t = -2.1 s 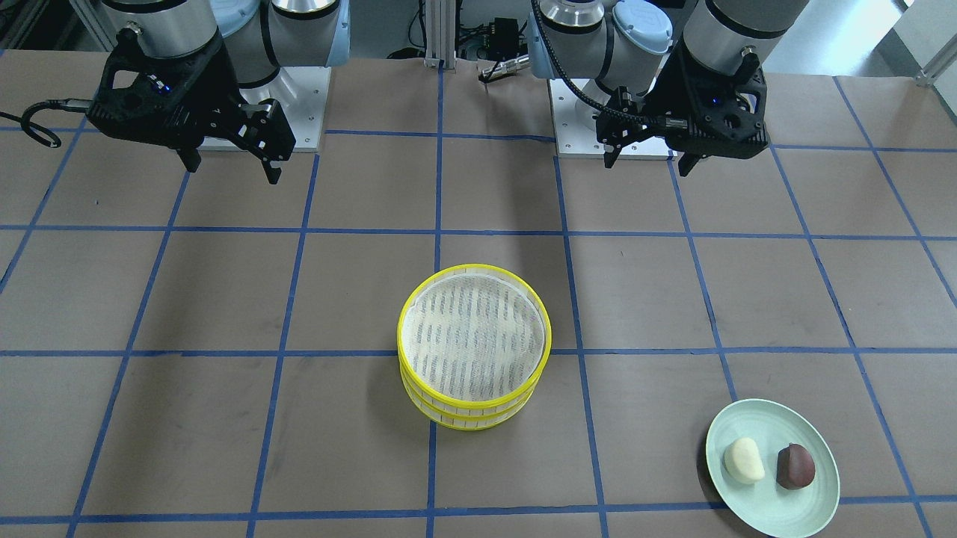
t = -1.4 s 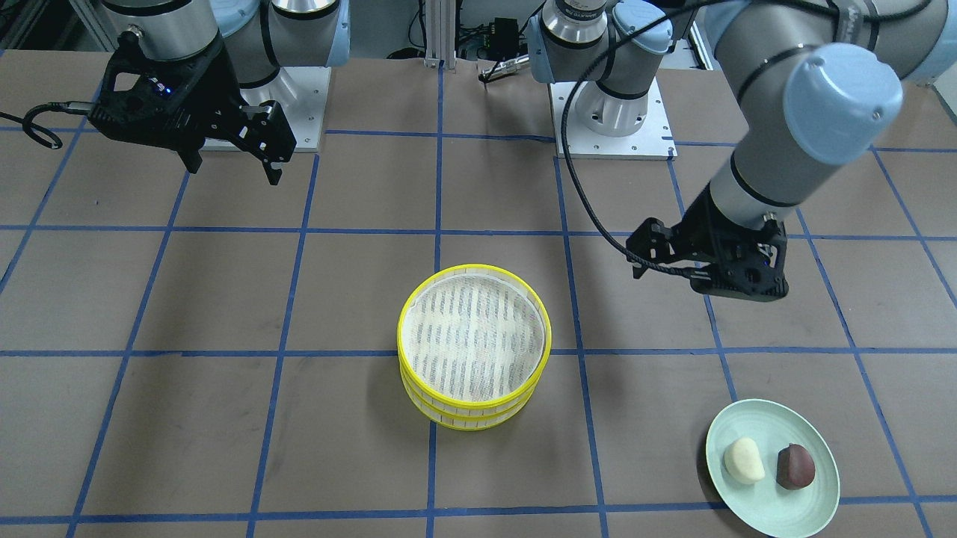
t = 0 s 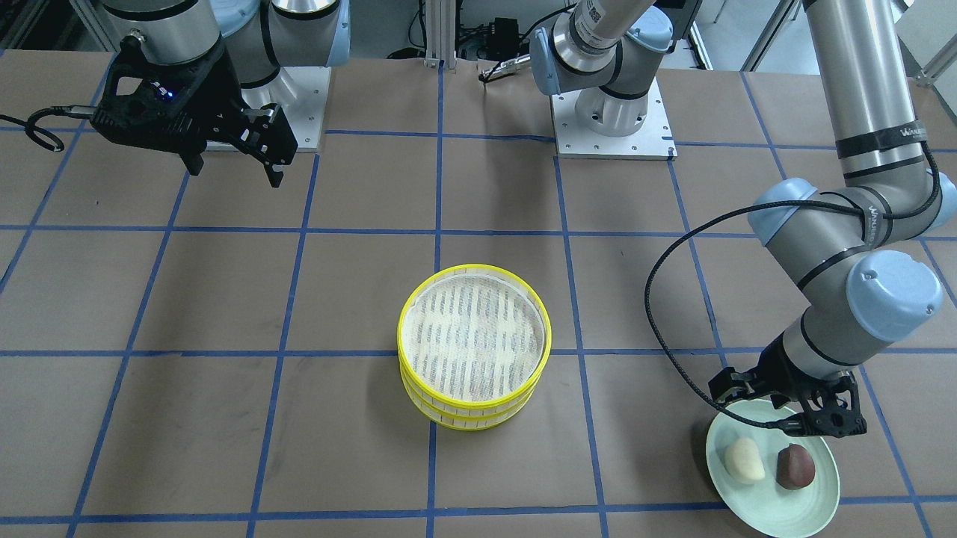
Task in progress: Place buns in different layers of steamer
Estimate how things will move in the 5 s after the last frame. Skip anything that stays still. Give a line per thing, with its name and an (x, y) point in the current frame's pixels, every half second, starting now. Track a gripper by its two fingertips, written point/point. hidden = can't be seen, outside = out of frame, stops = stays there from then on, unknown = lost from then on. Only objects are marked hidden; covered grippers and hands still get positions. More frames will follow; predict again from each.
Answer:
white bun: (745, 460) (745, 460) (745, 460) (745, 460) (745, 460) (745, 460) (744, 442) (741, 411) (718, 396) (692, 386) (666, 380)
robot's left gripper: (771, 402)/(717, 403) (770, 428)/(724, 430) (767, 442)/(722, 444) (771, 451)/(726, 453) (766, 458)/(723, 460) (753, 461)/(731, 462) (751, 448)/(743, 448) (737, 403)/(729, 403) (710, 383)/(703, 382) (695, 380)/(688, 379) (663, 372)/(656, 371)
robot's right gripper: (277, 184)/(203, 172) (277, 184)/(202, 171) (277, 184)/(203, 172) (277, 184)/(203, 172) (277, 184)/(202, 171) (277, 183)/(202, 171) (287, 193)/(215, 179) (391, 261)/(327, 248) (428, 310)/(370, 299) (427, 320)/(377, 310) (406, 317)/(397, 315)

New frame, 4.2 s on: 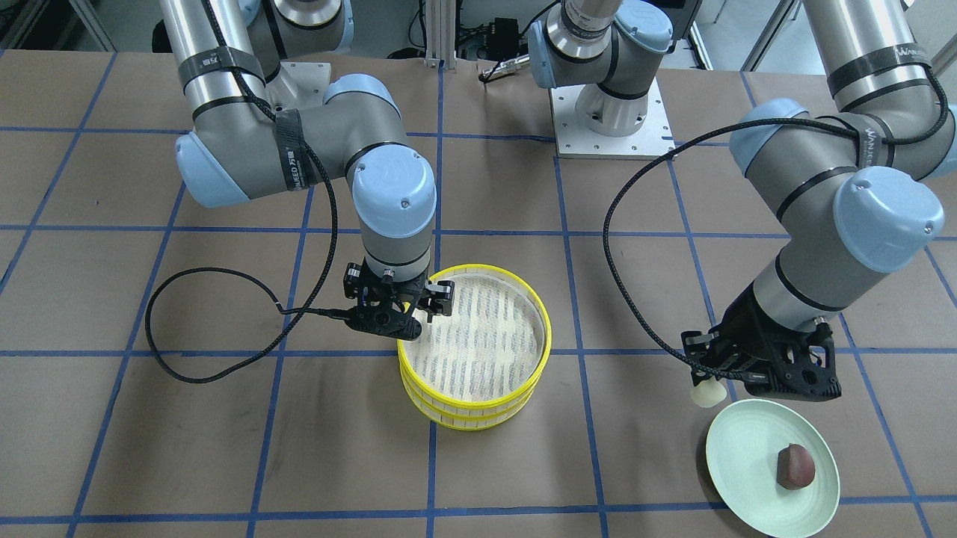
white bun: (709, 390) (682, 384) (655, 375) (626, 360) (557, 334) (502, 314) hidden hidden hidden hidden (502, 339)
yellow-rimmed steamer layer: (474, 339) (474, 334) (467, 327) (443, 315) (376, 300) (318, 287) (308, 284) (303, 284) (291, 286) stops
robot's left gripper: (702, 381)/(695, 381) (687, 378)/(680, 377) (648, 367)/(641, 367) (628, 355)/(621, 354) (548, 325)/(542, 325) (491, 304)/(485, 304) (481, 319)/(476, 318) (480, 334)/(471, 333) (501, 334)/(455, 330) (510, 332)/(455, 327) (559, 331)/(498, 325)
robot's right gripper: (427, 317)/(372, 306) (422, 320)/(383, 312) (402, 315)/(397, 314) (375, 299)/(370, 297) (295, 279)/(288, 278) (239, 263)/(233, 261) (233, 261)/(226, 259) (227, 261)/(221, 259) (214, 261)/(208, 259) stops

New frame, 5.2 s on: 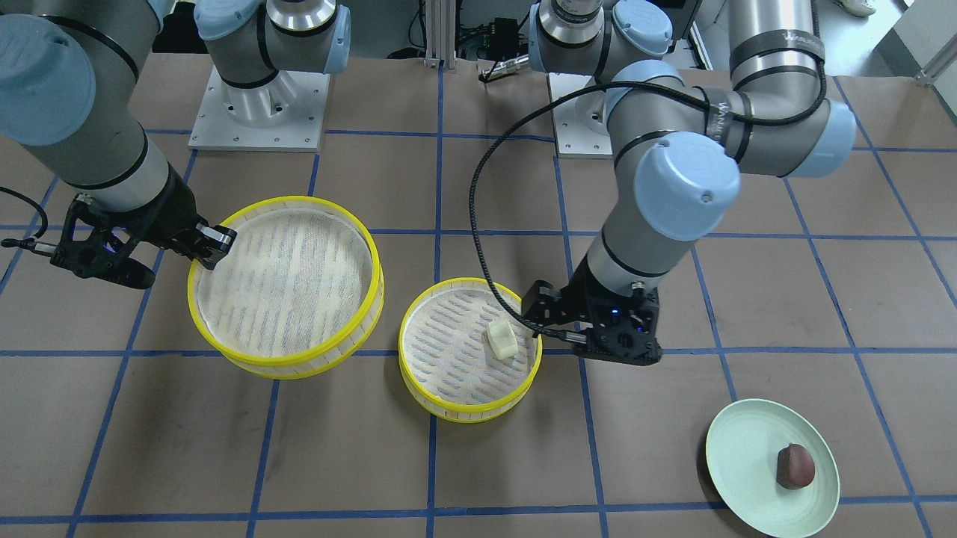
brown bun: (796, 466) (796, 466) (796, 466) (796, 466) (796, 466) (796, 466) (796, 466) (796, 466) (797, 461) (761, 438) (703, 404)
yellow-rimmed steamer layer: (286, 287) (347, 303) (409, 319) (456, 330) (466, 330) (476, 330) stops
robot's left gripper: (597, 341)/(534, 332) (703, 360)/(638, 344) (770, 376)/(706, 351) (813, 413)/(750, 382) (832, 466)/(768, 433) (838, 476)/(775, 449) (823, 476)/(763, 452) (816, 475)/(759, 454) (801, 469)/(783, 463) (787, 438)/(775, 433) (711, 398)/(703, 396)
robot's right gripper: (212, 261)/(205, 259) (228, 265)/(222, 263) (314, 290)/(308, 288) (393, 306)/(388, 304) (406, 309)/(400, 308) (406, 310)/(401, 308) (406, 309)/(400, 308) (405, 309)/(400, 308) (403, 310)/(398, 308) (408, 315)/(390, 310) (407, 317)/(395, 314)

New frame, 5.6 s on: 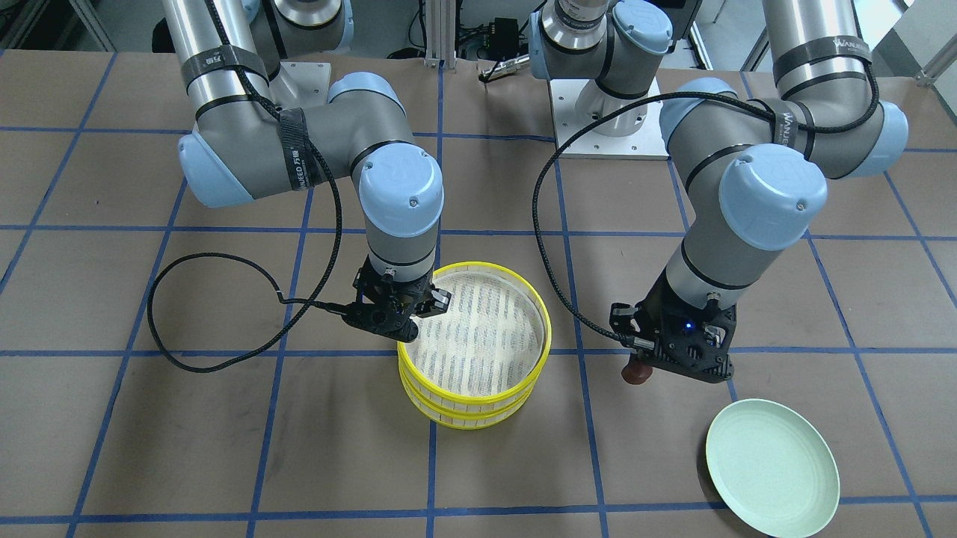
brown bun: (639, 366) (631, 361) (623, 355) (600, 342) (538, 310) (491, 289) (484, 297) (485, 313) (487, 330) (491, 336) (496, 335)
robot's left gripper: (644, 364)/(636, 362) (628, 355)/(620, 353) (626, 352)/(618, 350) (613, 343)/(605, 340) (544, 302)/(536, 300) (493, 281)/(485, 279) (487, 303)/(480, 301) (481, 329)/(474, 327) (483, 332)/(468, 329) (504, 330)/(448, 322) (507, 319)/(445, 311)
robot's right gripper: (404, 317)/(399, 315) (407, 319)/(390, 314) (406, 323)/(351, 304) (334, 279)/(270, 255) (264, 194)/(192, 173) (253, 185)/(180, 165) (253, 185)/(180, 165) (253, 185)/(181, 165) (253, 187)/(180, 167) (254, 191)/(181, 172) (260, 198)/(188, 180)

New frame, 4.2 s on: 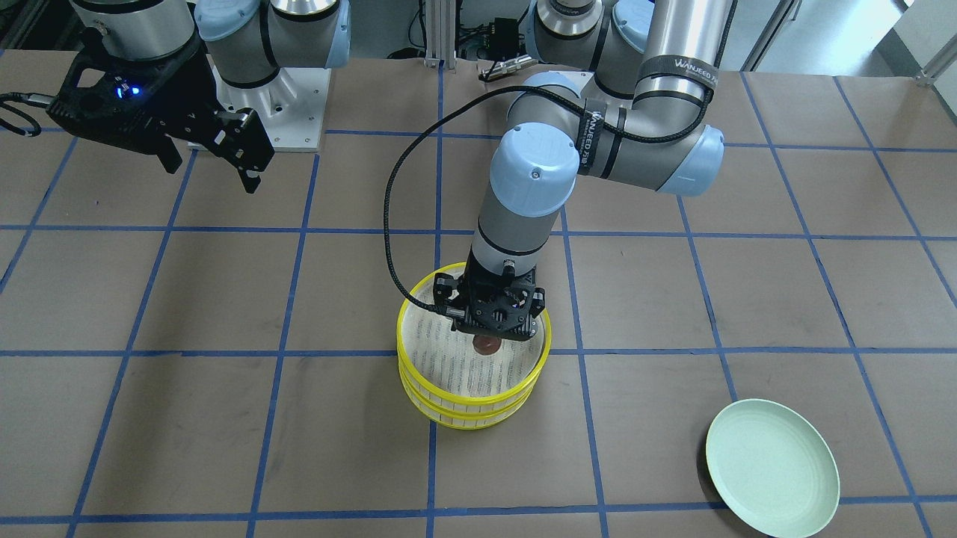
robot's left gripper: (494, 332)/(457, 327) (506, 328)/(446, 319) (513, 303)/(450, 295) (565, 250)/(497, 245) (676, 217)/(604, 210) (703, 208)/(632, 203) stops
robot's right gripper: (253, 190)/(180, 170) (254, 192)/(181, 172) (264, 210)/(192, 192) (269, 227)/(198, 209) (283, 227)/(212, 209) (280, 214)/(207, 197) stops

